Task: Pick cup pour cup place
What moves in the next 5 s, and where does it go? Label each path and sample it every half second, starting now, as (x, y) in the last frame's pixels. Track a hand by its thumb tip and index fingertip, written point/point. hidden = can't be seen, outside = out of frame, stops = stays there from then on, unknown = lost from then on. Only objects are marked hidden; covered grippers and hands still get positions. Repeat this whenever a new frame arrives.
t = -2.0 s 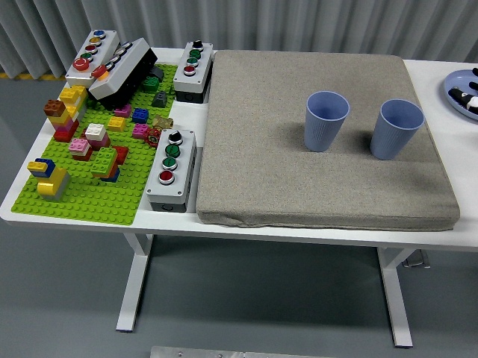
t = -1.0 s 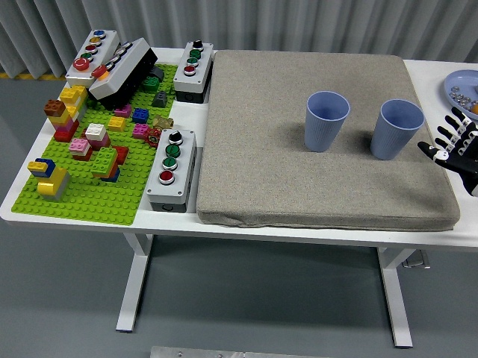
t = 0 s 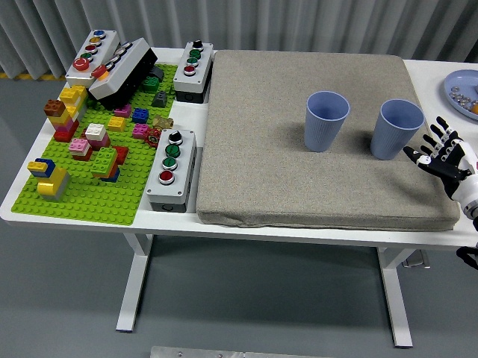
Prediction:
right robot hand: (405, 148)/(438, 119) (395, 145)/(427, 116) (391, 143)/(423, 113) (385, 141)/(418, 111) (383, 132)/(414, 101) (383, 127)/(414, 97) (381, 129)/(410, 100) (381, 130)/(410, 101) (381, 131)/(410, 104) (380, 132)/(409, 107) (381, 132)/(409, 109)

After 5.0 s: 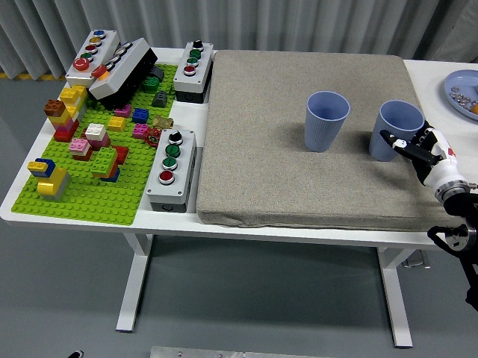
blue plastic cup: (394, 130) (390, 123) (384, 99) (377, 89) (374, 87) (371, 85) (368, 84) (364, 85) (361, 86) (361, 84) (361, 81)
right robot hand: (381, 132)/(409, 109) (376, 128)/(403, 102) (366, 113)/(397, 78) (361, 109)/(390, 68) (360, 110)/(384, 65) (357, 108)/(374, 60) (356, 108)/(364, 59) (354, 110)/(358, 61) (352, 110)/(353, 61) (353, 109)/(351, 60) (353, 104)/(351, 56)

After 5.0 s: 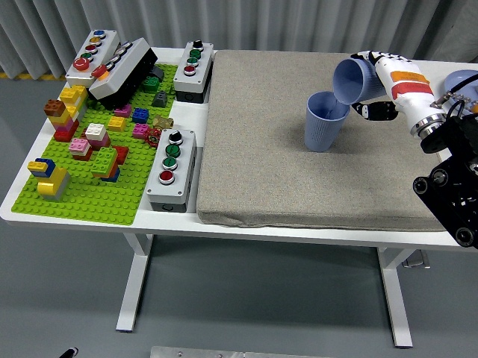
blue plastic cup: (361, 81) (360, 80) (360, 80) (359, 80) (360, 79) (370, 85) (402, 86) (404, 96) (403, 109) (398, 119) (399, 127)
right robot hand: (353, 104)/(351, 56) (353, 104)/(350, 55) (356, 103)/(349, 55) (356, 103)/(348, 56) (358, 102)/(350, 55) (358, 109)/(368, 61) (386, 95)/(414, 67) (393, 96)/(424, 79) (390, 109)/(421, 91) (385, 121)/(414, 99) (383, 131)/(412, 105)

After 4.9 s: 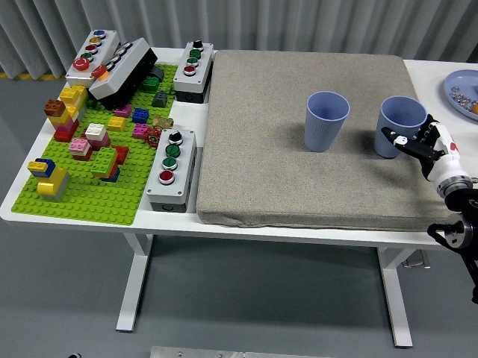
right robot hand: (383, 130)/(412, 104) (384, 133)/(413, 108) (381, 133)/(410, 107) (382, 132)/(412, 105) (384, 133)/(414, 106) (388, 140)/(418, 113) (400, 158)/(426, 128) (437, 117)/(458, 94) (459, 92)/(477, 73) outside outside

